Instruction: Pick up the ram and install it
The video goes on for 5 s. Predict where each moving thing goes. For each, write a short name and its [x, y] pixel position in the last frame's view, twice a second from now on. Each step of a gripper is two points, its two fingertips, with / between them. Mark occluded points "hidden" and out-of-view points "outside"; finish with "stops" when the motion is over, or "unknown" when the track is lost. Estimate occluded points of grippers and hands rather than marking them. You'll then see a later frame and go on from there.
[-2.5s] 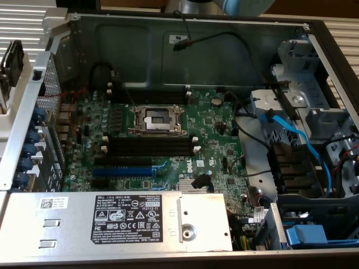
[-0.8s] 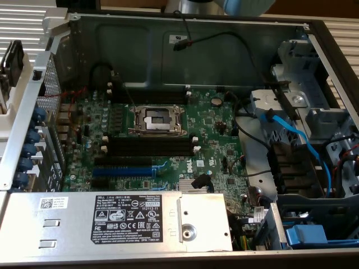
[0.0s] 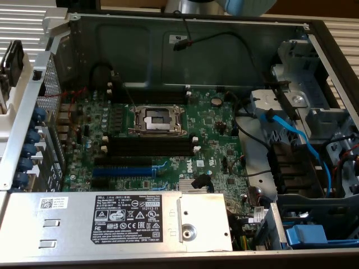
green RAM stick: hidden hidden hidden hidden [0, 7] [0, 6] [1, 5] [10, 5] [20, 5] [31, 4] [44, 4]

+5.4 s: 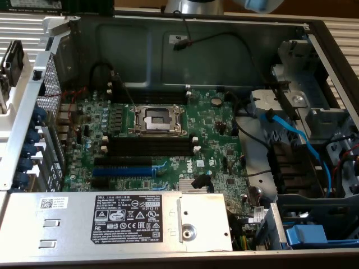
green RAM stick: [55, 4] [71, 5] [86, 5] [101, 6] [115, 6] [127, 7] [136, 8] [141, 9] [143, 10] [146, 12] [151, 17]
gripper: outside outside outside outside/[98, 0] outside/[113, 1] [127, 0]/[127, 2] [135, 1]/[135, 3] [138, 4]/[138, 5] [139, 4]/[139, 6] [141, 6]/[141, 8] [148, 12]/[148, 13]

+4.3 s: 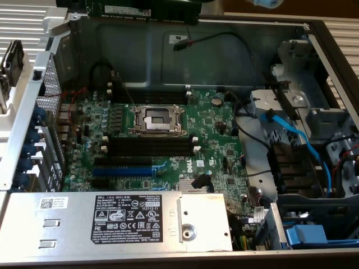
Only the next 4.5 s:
green RAM stick: [144, 10] [149, 15] [155, 20] [156, 26] [155, 33] [155, 40] [155, 41] [155, 43] stops
gripper: [140, 5]/[140, 6] [145, 9]/[145, 11] [152, 16]/[152, 17] [152, 22]/[152, 24] [152, 28]/[151, 29] [152, 35]/[152, 36] [152, 39]/[152, 40] stops

